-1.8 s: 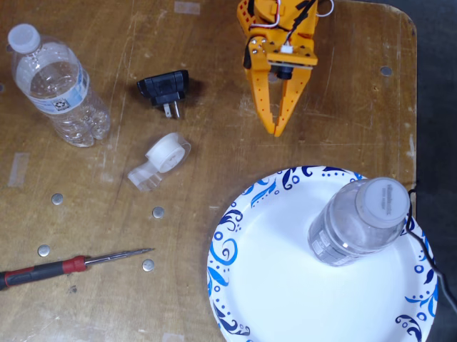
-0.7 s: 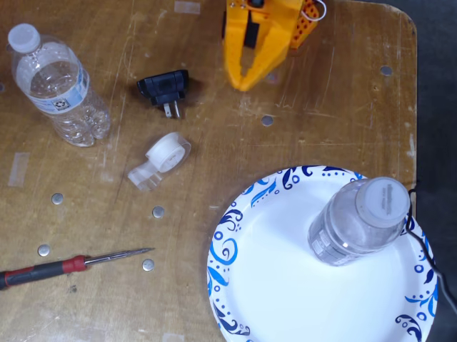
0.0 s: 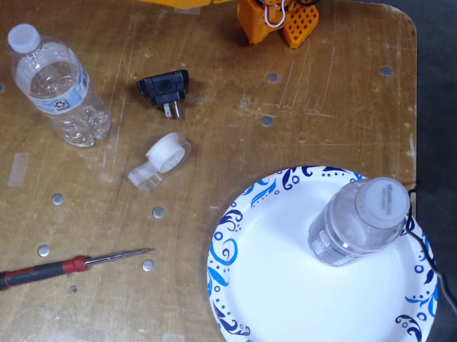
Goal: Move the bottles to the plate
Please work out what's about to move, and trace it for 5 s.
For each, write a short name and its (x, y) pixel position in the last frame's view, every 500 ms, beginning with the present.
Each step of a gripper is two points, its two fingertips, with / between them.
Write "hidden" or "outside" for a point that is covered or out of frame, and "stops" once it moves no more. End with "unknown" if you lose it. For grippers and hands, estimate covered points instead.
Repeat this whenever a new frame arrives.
clear water bottle with blue label: (61, 91) (61, 91) (61, 91) (61, 91) (61, 91) (61, 91) (61, 91) (61, 91) (58, 86) (37, 83) (82, 133)
gripper: outside outside (106, 25)/(92, 12) (49, 59)/(36, 40) (27, 53)/(14, 33) (16, 63)/(3, 42) (14, 70)/(2, 49) (8, 60)/outside (1, 47)/outside outside (25, 65)/(12, 61)

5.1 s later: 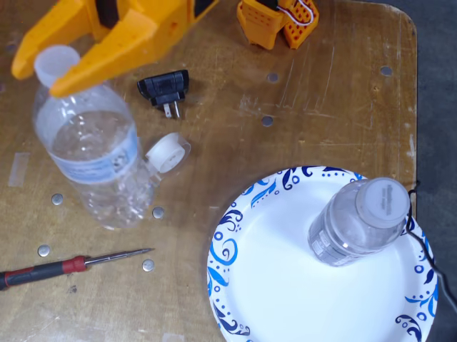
clear water bottle with blue label: (95, 145) (178, 196) (261, 247) (277, 251) stops
gripper: (59, 97)/(45, 94) (263, 275)/(242, 274) (309, 292)/(291, 292) (303, 262)/(286, 262) (301, 250)/(284, 251) (301, 250)/(282, 251) (308, 251)/(256, 255) (309, 244)/(282, 247) (303, 168)/(303, 168) (286, 113)/(286, 113) (296, 114)/(296, 114)

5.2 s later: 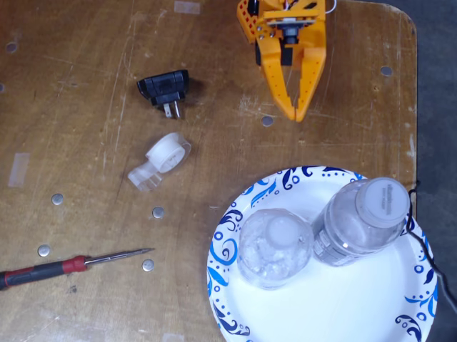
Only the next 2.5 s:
gripper: (294, 121)/(294, 121) (277, 129)/(277, 129) (278, 129)/(278, 129) stops

